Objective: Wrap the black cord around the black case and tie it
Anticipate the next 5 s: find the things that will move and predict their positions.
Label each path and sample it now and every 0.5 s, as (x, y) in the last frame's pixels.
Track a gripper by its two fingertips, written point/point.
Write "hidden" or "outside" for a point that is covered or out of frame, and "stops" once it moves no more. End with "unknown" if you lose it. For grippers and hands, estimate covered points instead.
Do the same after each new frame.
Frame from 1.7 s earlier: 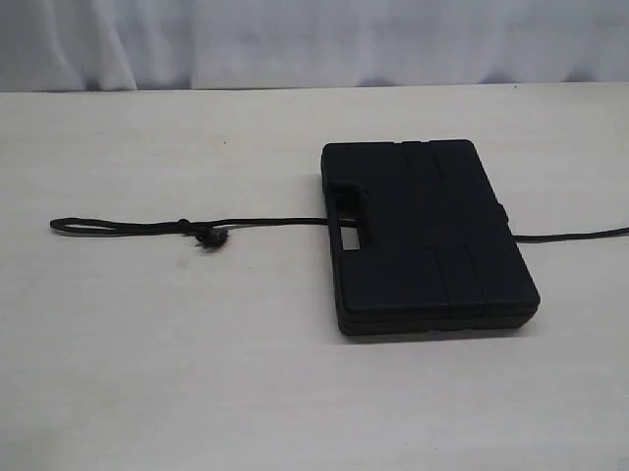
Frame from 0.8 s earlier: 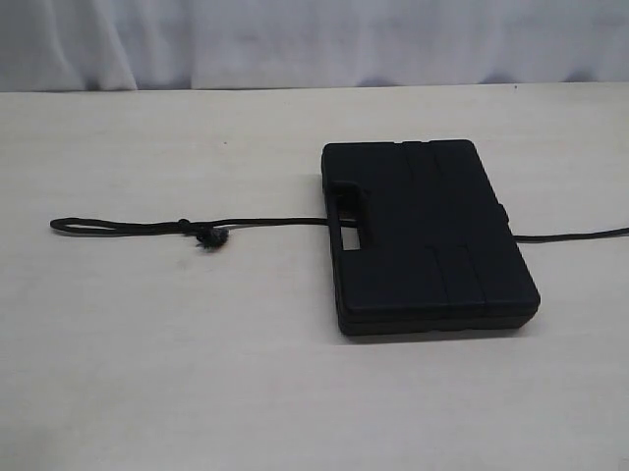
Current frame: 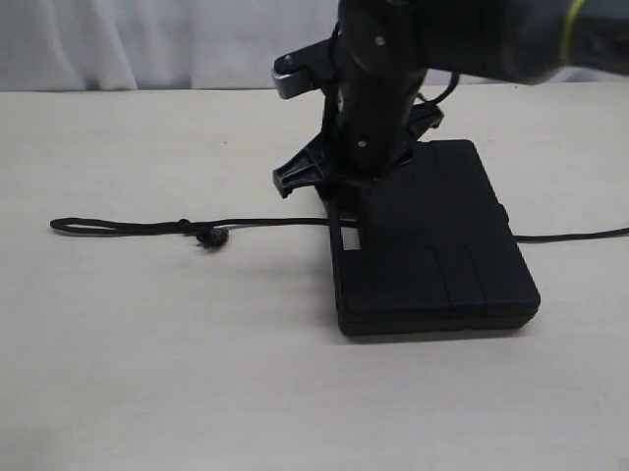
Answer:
black plastic case: (429, 236) (429, 236) (429, 236) (429, 236) (429, 236) (429, 236) (436, 221) (410, 198) (412, 194) (439, 194) (452, 186)
robot's right gripper: (325, 197)/(370, 177) (310, 225)/(349, 212) (316, 231)/(350, 219) (323, 241)/(347, 232) (323, 231)/(348, 222) (324, 235)/(346, 227) (337, 223)/(351, 218) (352, 139)/(375, 134) (382, 125)/(403, 130) (433, 126)/(455, 129) (447, 117)/(472, 117)

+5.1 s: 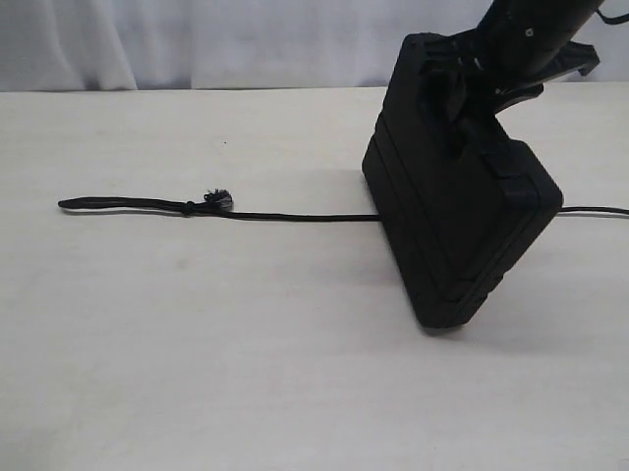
black plastic case: (455, 184) (455, 184) (455, 184) (455, 184) (478, 182) (483, 185) stops
robot's right gripper: (449, 115)/(475, 115) (449, 107)/(478, 107) (452, 114)/(484, 113) (457, 115)/(480, 114) (493, 109)/(518, 107) (476, 112)/(502, 112) (483, 113)/(509, 114) stops

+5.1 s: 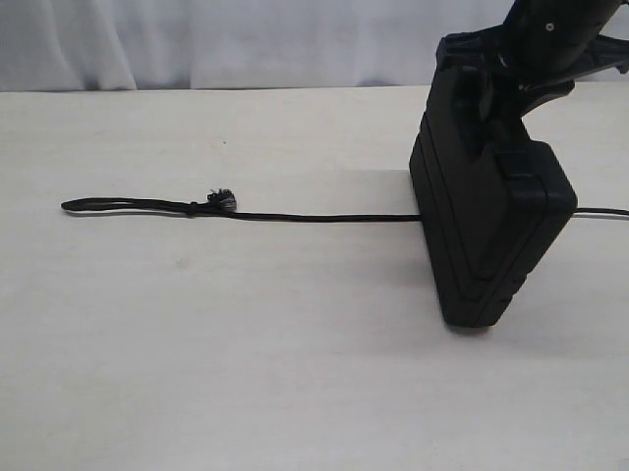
black cord with knotted loop: (308, 219) (308, 219) (308, 219) (308, 219) (308, 219) (308, 219) (306, 222) (309, 236) (308, 246) stops
robot's left gripper: outside (119, 160)/(119, 160) (174, 183)/(183, 221) (177, 157)/(172, 204) (106, 132)/(122, 158) (167, 151)/(168, 184) (192, 197)/(185, 230) (198, 264)/(201, 267) (287, 273)/(308, 277) (205, 273)/(216, 297) (266, 274)/(272, 319)

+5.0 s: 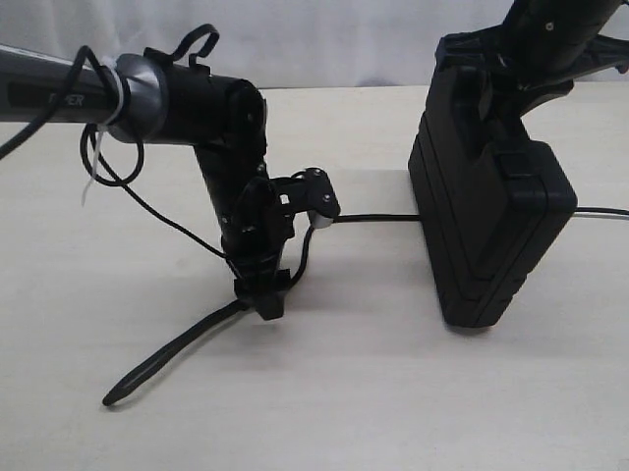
black cord with knotted loop: (306, 247) (306, 245) (349, 221) (349, 223) (349, 224) (364, 225) (390, 220) (405, 189) (410, 182) (409, 162) (407, 169)
robot's left gripper: (266, 274)/(272, 319) (272, 287)/(276, 299) (292, 222)/(301, 220) (279, 195)/(317, 200) (305, 219)/(278, 260) (297, 237)/(277, 259) (299, 246)/(298, 253) (316, 144)/(320, 148) (328, 132)/(332, 136) (333, 101)/(338, 105) (323, 111)/(328, 115)

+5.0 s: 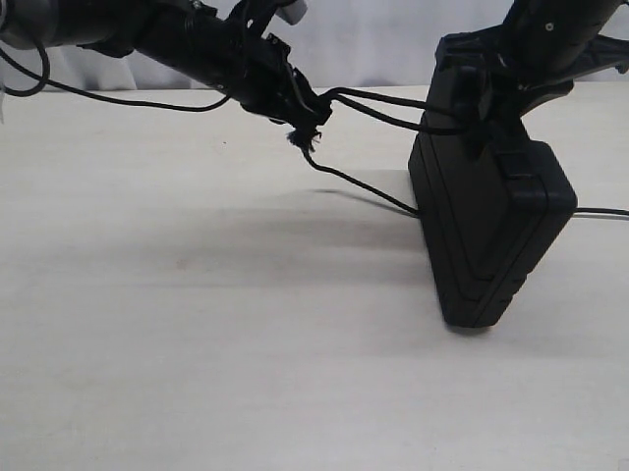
black plastic case: (486, 186) (486, 186) (486, 186) (486, 186) (486, 186) (486, 186) (487, 186) (488, 186) (485, 185) (478, 184) (473, 184)
black cord with knotted loop: (407, 169) (407, 161) (409, 161) (418, 162) (427, 165) (437, 167) (456, 170) (467, 172) (472, 173) (463, 181) (455, 186)
robot's left gripper: (323, 111)/(328, 115) (323, 96)/(328, 99) (331, 95)/(337, 99) (354, 90)/(360, 95) (388, 113)/(393, 119) (408, 113)/(412, 121) (432, 108)/(435, 117) (437, 118)/(439, 127) (464, 116)/(466, 126) (430, 126)/(434, 188) (394, 124)/(400, 185)
robot's right gripper: (482, 114)/(508, 114) (482, 114)/(508, 114) (482, 114)/(508, 114) (482, 114)/(508, 114) (482, 114)/(508, 114) (482, 114)/(508, 114) (482, 114)/(508, 114) (484, 114)/(510, 114) (472, 114)/(497, 116) (466, 112)/(491, 115) (455, 110)/(479, 114)

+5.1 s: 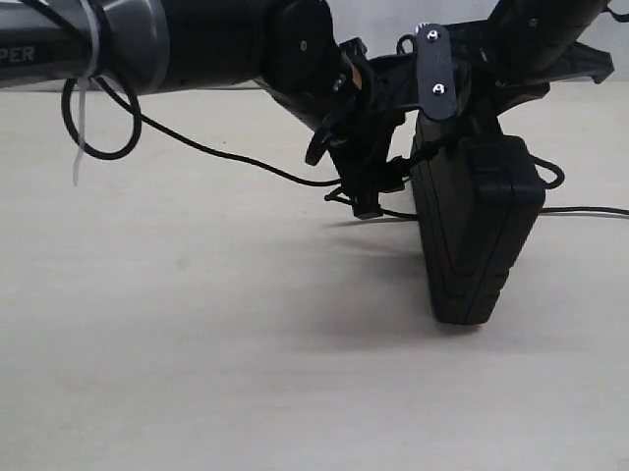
black plastic case: (473, 184) (474, 184) (474, 184) (474, 184) (477, 184) (480, 184) (481, 184) (484, 184) (487, 184) (486, 184) (482, 184)
black cord with knotted loop: (454, 186) (454, 186) (454, 186) (450, 178) (453, 175) (457, 175) (457, 175) (462, 177) (467, 179) (462, 178) (449, 180)
robot's left gripper: (389, 125)/(396, 186) (363, 112)/(379, 171) (380, 158)/(392, 213) (385, 157)/(390, 169) (424, 152)/(424, 154) (428, 139)/(428, 141) (428, 139)/(428, 141) (435, 147)/(436, 149) (462, 142)/(463, 144) (441, 117)/(454, 174) (398, 140)/(411, 172)
robot's right gripper: (456, 111)/(480, 114) (458, 112)/(483, 115) (459, 112)/(483, 115) (459, 113)/(483, 116) (463, 114)/(488, 117) stops

